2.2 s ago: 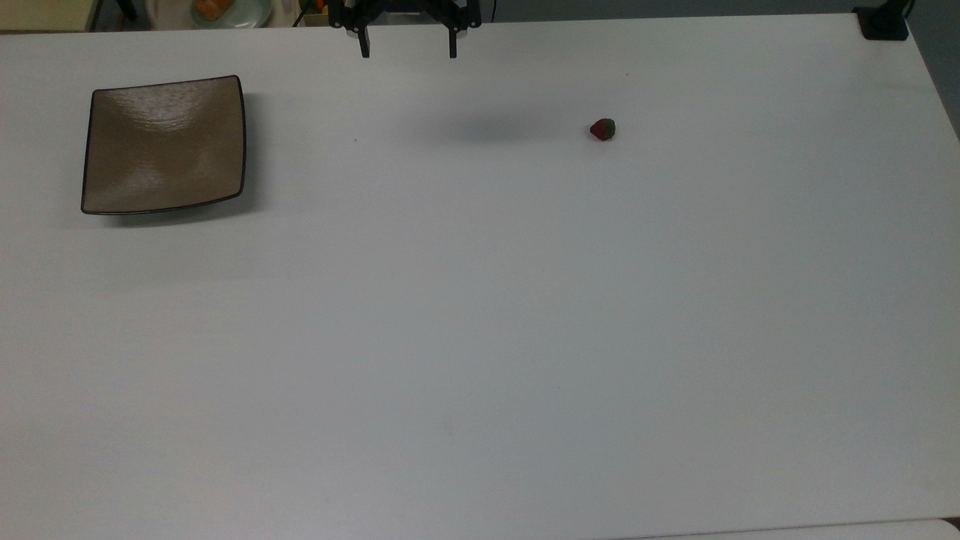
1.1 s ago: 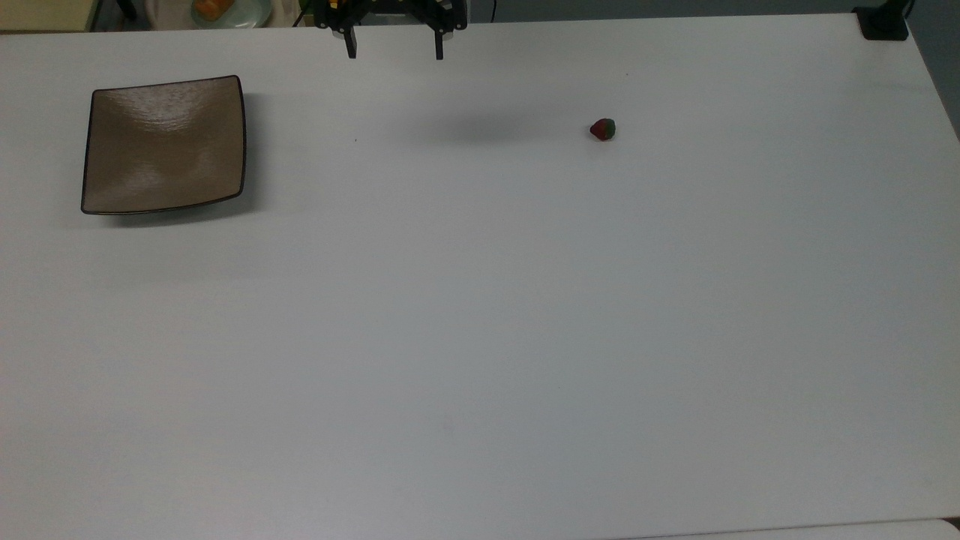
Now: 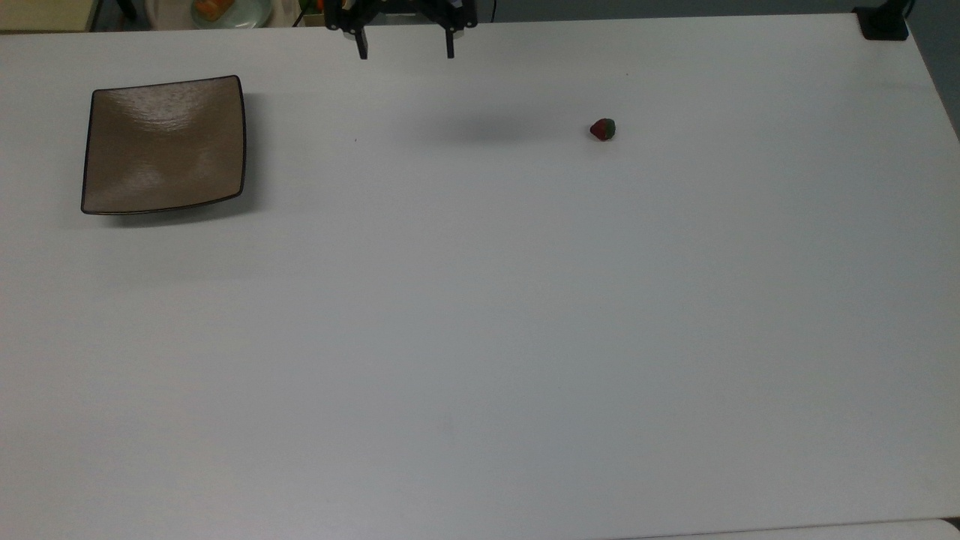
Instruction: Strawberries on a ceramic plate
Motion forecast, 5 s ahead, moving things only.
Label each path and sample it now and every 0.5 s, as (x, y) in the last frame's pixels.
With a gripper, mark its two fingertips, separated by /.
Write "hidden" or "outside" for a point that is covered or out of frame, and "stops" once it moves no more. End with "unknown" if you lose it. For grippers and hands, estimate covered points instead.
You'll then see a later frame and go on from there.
gripper: (366, 53)/(444, 52) (427, 47)/(507, 39) (525, 10)/outside (611, 3)/outside (615, 42)/(683, 30) (593, 63)/(656, 51) (587, 98)/(647, 86) (576, 123)/(632, 110) (577, 137)/(625, 125) (588, 139)/(611, 133) (594, 139)/(613, 135)

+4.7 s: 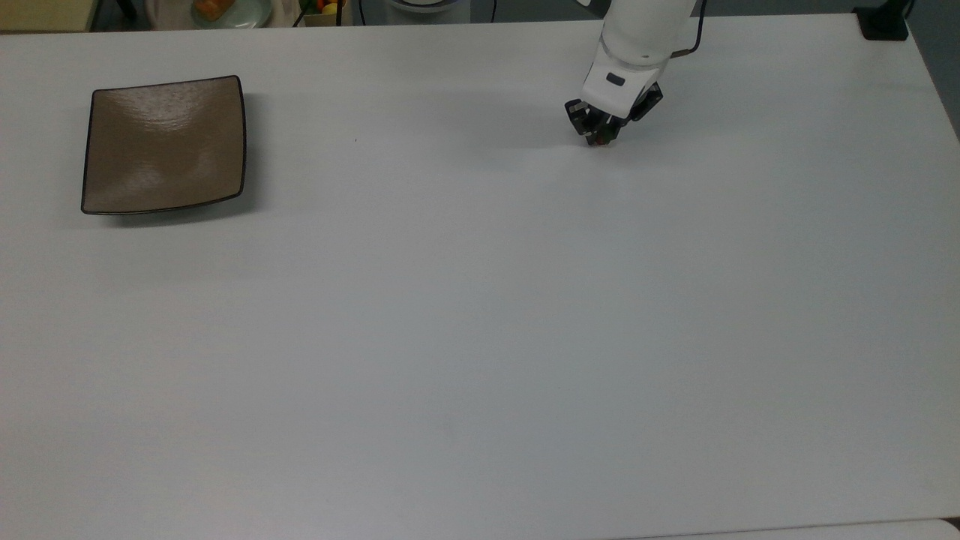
red strawberry: (602, 133) (597, 123) (557, 79) (486, 36) (367, 33) (228, 41) (183, 86) (170, 127) (172, 147) stops
gripper: (592, 140)/(611, 135) (588, 129)/(609, 125) (544, 84)/(569, 82) (473, 41)/(500, 38) (350, 45)/(377, 39) (220, 45)/(246, 38) (155, 92)/(181, 88) (163, 135)/(186, 131) (162, 154)/(185, 151) (144, 153)/(195, 147) (106, 110)/(179, 112)

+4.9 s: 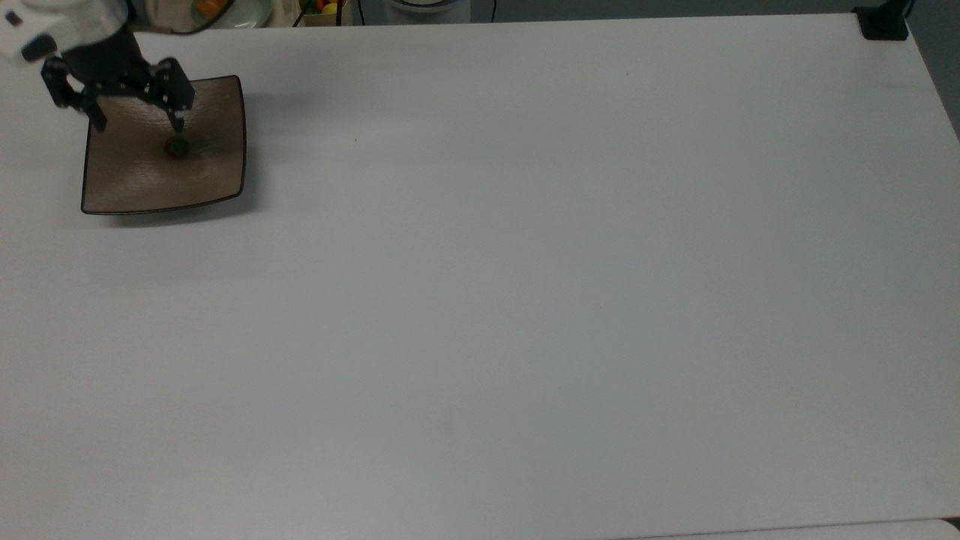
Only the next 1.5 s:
gripper: (106, 125)/(177, 127) outside outside/(329, 2) (292, 29)/(373, 28)

